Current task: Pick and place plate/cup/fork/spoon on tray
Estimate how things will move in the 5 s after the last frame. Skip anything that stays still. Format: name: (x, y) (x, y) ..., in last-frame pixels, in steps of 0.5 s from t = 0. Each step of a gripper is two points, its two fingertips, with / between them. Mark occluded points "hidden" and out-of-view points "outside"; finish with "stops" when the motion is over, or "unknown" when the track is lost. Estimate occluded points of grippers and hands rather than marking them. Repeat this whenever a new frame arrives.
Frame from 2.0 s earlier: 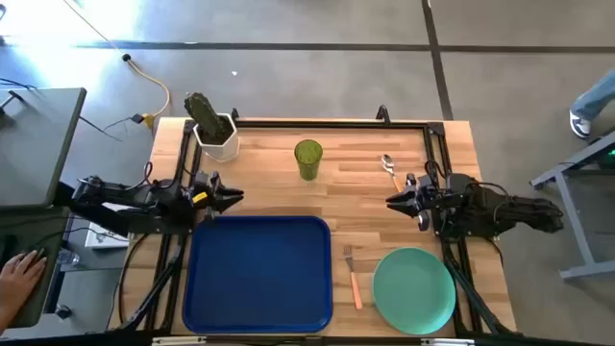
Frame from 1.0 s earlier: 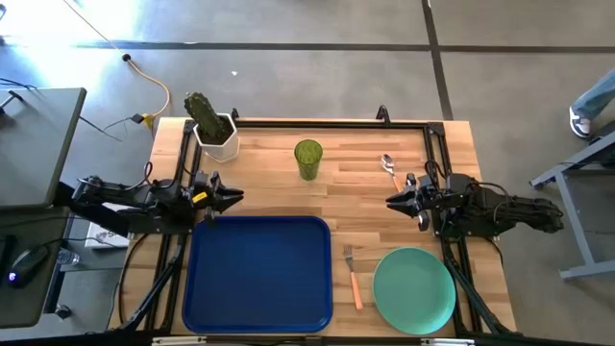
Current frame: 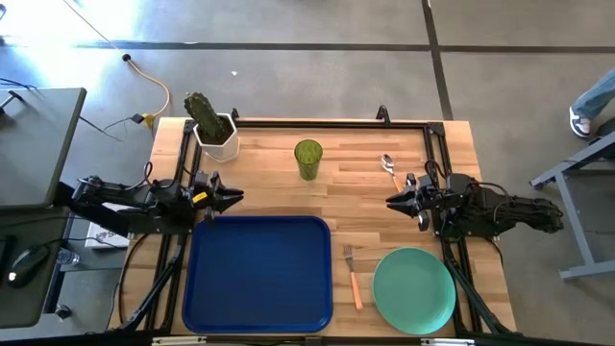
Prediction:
robot's left gripper: (244, 194)/(244, 198) (244, 194)/(244, 198) (243, 191)/(243, 195) (243, 191)/(243, 195) (243, 191)/(243, 194) (243, 191)/(243, 194) (243, 191)/(243, 194) (241, 181)/(241, 187) (228, 163)/(227, 170) (239, 141)/(243, 148) (259, 126)/(265, 132)
robot's right gripper: (388, 205)/(387, 201) (388, 205)/(387, 201) (388, 205)/(387, 201) (388, 205)/(387, 201) (388, 205)/(387, 201) (387, 202)/(386, 198) (386, 196)/(386, 192) stops

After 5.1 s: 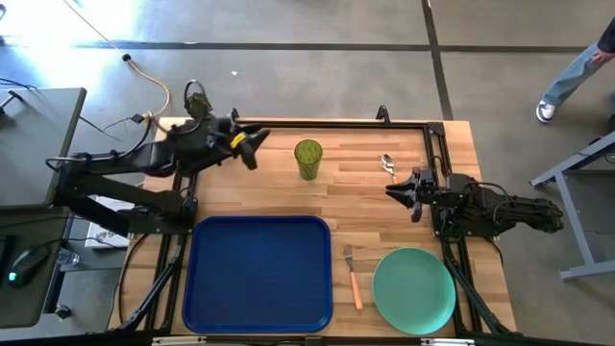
green translucent cup: (308, 160) (308, 160) (308, 160) (308, 160) (308, 160) (306, 160) (306, 162) (307, 168) (289, 187) (261, 210) (234, 230)
robot's left gripper: (264, 124)/(270, 129) (280, 115)/(287, 119) (294, 126)/(300, 129) (299, 137)/(306, 140) (297, 146)/(304, 148) (295, 149)/(298, 150) (297, 151)/(297, 151) (299, 156)/(299, 156) (283, 172)/(283, 172) (242, 200)/(243, 200) (227, 217)/(227, 218)

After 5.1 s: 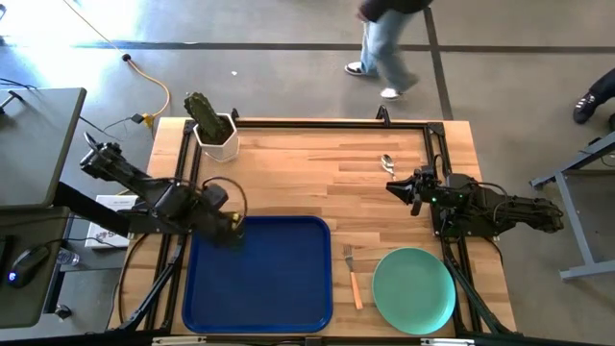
green translucent cup: (229, 234) (212, 238) (208, 239) stops
robot's left gripper: (221, 220)/(221, 220) (201, 226)/(202, 226) (197, 224)/(197, 224) (193, 226)/(196, 226) (192, 225)/(197, 226) (191, 223)/(196, 225) (196, 219)/(200, 220) (212, 196)/(216, 199) (214, 182)/(217, 186) stops
robot's right gripper: (387, 187)/(387, 184) (387, 187)/(387, 184) (387, 184)/(388, 182) (387, 184)/(388, 182) (387, 184)/(388, 182) (387, 184)/(388, 182) (387, 184)/(387, 182) (400, 176)/(398, 174) (400, 180)/(398, 180) (382, 210)/(384, 210) (380, 254)/(384, 253)

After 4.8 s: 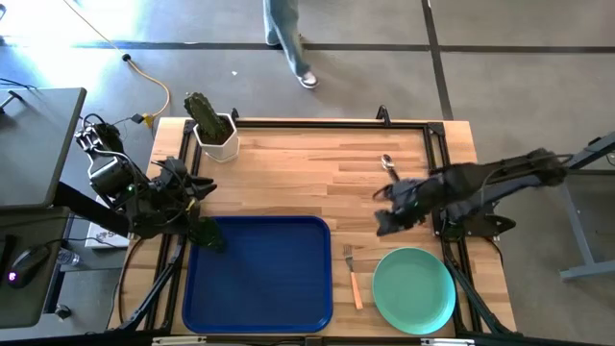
teal plate: (413, 290) (413, 290) (413, 290) (413, 290) (413, 290) (413, 290) (413, 290) (414, 289) (415, 286) (413, 282) (404, 276)
robot's right gripper: (378, 237)/(381, 236) (388, 274)/(393, 274) (387, 303)/(392, 302) (383, 301)/(388, 300) (376, 293)/(382, 290) (373, 296)/(380, 293) (371, 297)/(378, 294) (371, 297)/(377, 295) stops

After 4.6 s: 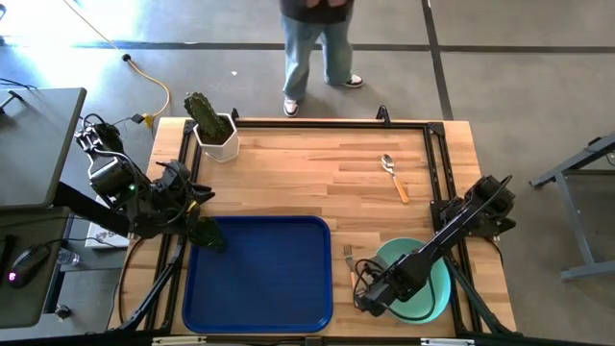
teal plate: (412, 281) (402, 275) (392, 270) (379, 262) (362, 253) (346, 247) (332, 243) (316, 236) (299, 219) (288, 225) (277, 262)
robot's right gripper: (375, 297)/(375, 297) (372, 295)/(373, 295) (366, 291)/(366, 291) (351, 281)/(351, 281) (340, 272)/(340, 272) (337, 272)/(337, 272) (324, 272)/(324, 272) (314, 266)/(314, 266) (307, 255)/(307, 255) (309, 265)/(309, 265) (317, 293)/(317, 293)

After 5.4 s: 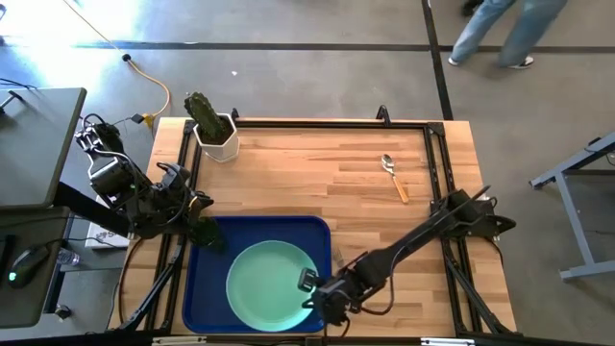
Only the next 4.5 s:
teal plate: (273, 285) (267, 281) (262, 276) (257, 271) stops
robot's right gripper: (316, 296)/(316, 296) (304, 288)/(304, 288) (301, 285)/(301, 285) (296, 280)/(296, 280) (297, 283)/(297, 283) (299, 282)/(299, 282) (299, 282)/(297, 281) (298, 277)/(295, 275) (294, 269)/(293, 267) (304, 265)/(306, 262)

